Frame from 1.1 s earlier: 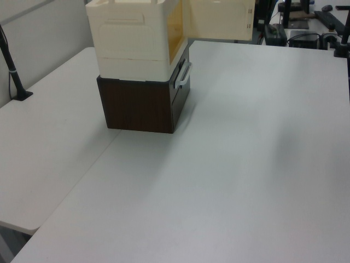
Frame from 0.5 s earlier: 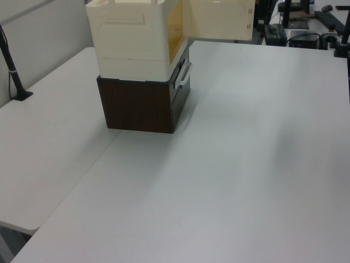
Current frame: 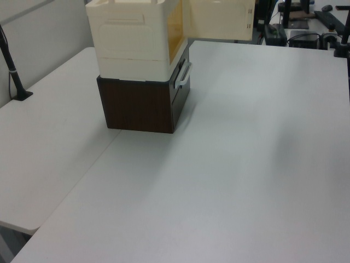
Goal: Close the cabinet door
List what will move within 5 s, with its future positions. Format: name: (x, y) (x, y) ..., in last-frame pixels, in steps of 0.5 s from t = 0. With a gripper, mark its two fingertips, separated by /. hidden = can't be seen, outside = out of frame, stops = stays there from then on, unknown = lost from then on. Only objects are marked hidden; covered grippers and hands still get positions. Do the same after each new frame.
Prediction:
cream cabinet door with copper handle: (219, 16) (219, 16) (219, 16) (219, 16) (219, 16) (219, 17) (219, 18) (211, 23) (195, 28) (180, 29) (176, 30)
black robot gripper: (260, 38)/(261, 36) (260, 36)/(262, 34) (258, 28)/(260, 26) (251, 16)/(253, 14) (241, 10)/(243, 8) (232, 10)/(234, 9) (225, 13)/(227, 11) (213, 18)/(214, 16) (198, 23)/(200, 21) (187, 25)/(188, 23) (182, 27)/(184, 25)

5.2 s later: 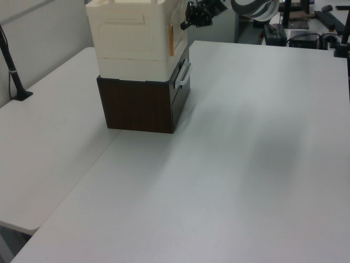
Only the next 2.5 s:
black robot gripper: (182, 27)/(183, 25) (194, 39)/(195, 37) (231, 38)/(233, 36) (260, 38)/(262, 36) (260, 40)/(261, 39) (256, 37)/(258, 35)

